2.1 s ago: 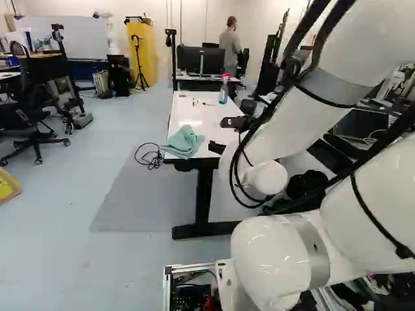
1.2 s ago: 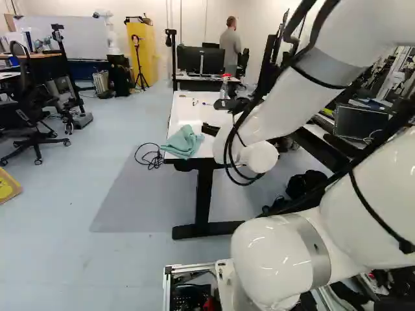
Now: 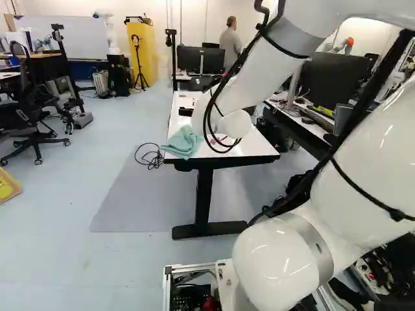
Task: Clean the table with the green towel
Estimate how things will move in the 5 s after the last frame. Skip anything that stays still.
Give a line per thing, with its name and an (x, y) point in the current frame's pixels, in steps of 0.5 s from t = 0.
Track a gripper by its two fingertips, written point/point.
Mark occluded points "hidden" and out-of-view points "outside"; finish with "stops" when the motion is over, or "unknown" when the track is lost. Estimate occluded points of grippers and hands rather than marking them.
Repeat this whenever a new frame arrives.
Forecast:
robot's right gripper: (183, 109)/(209, 108) (175, 111)/(201, 109) (171, 115)/(197, 112) (172, 117)/(197, 114) (172, 119)/(197, 116) (172, 122)/(196, 119) (171, 121)/(196, 118) (172, 127)/(196, 124) (172, 134)/(195, 130) (172, 135)/(195, 132) (178, 136)/(189, 135)

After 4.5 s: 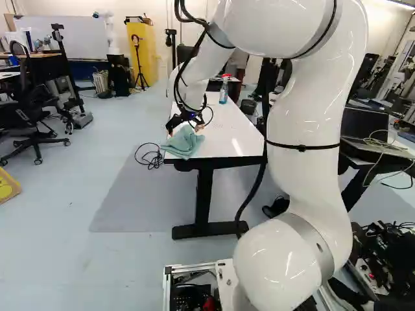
green towel: (184, 143) (183, 143) (185, 143) (190, 140) (195, 137) (202, 135) (212, 134) (221, 133) (230, 133) (238, 133) (242, 133)
robot's right gripper: (172, 135)/(195, 132) (178, 136)/(189, 135) (183, 136)/(184, 135) (185, 130)/(186, 130) (194, 124)/(195, 124) (204, 118)/(205, 118) (214, 118)/(215, 118) (223, 119)/(224, 119) (232, 119)/(233, 119) (241, 119)/(242, 119) (247, 118)/(248, 118)

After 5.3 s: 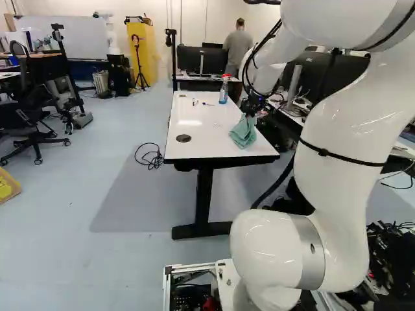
green towel: (243, 132) (241, 131) (239, 131) (239, 133) (239, 135) (239, 136) (239, 135) (238, 133) (237, 132) (235, 130) (233, 128)
robot's right gripper: (247, 118)/(248, 118) (243, 117)/(244, 117) (241, 118)/(242, 118) (240, 124)/(241, 124) (239, 129)/(240, 129) (239, 131)/(240, 131) (239, 133)/(240, 133) (239, 129)/(240, 129) (238, 126)/(239, 126) (234, 122)/(235, 122) (230, 124)/(231, 124)

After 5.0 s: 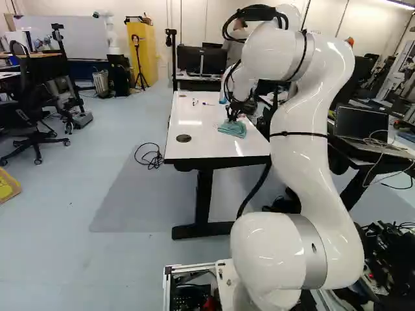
green towel: (233, 128) (233, 132) (237, 136) (241, 136) (244, 135) (243, 132) (241, 131) (238, 132) (240, 133) (242, 134) (249, 138)
robot's right gripper: (230, 124)/(231, 124) (231, 127)/(232, 127) (235, 131)/(236, 131) (242, 132)/(243, 132) (247, 130)/(248, 130) (244, 126)/(245, 126) (237, 125)/(238, 125) (233, 127)/(234, 128) (235, 127)/(236, 127) (242, 129)/(243, 129) (251, 133)/(252, 133)

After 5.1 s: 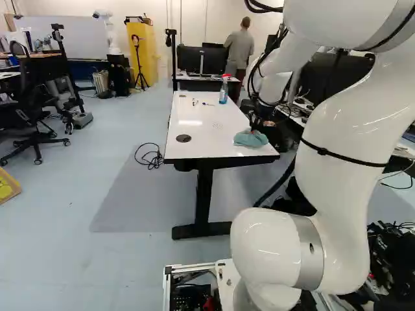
green towel: (251, 139) (251, 139) (250, 135) (246, 132) (237, 130) (228, 127) (226, 128) (223, 128) stops
robot's right gripper: (252, 133)/(253, 134) (252, 133)/(253, 133) (250, 126)/(251, 126) (242, 122)/(243, 122) (233, 119)/(234, 119) (225, 116)/(226, 117) (218, 115)/(219, 115) (217, 121)/(218, 121) (217, 125)/(218, 125) (218, 124)/(219, 124) (218, 120)/(219, 120)

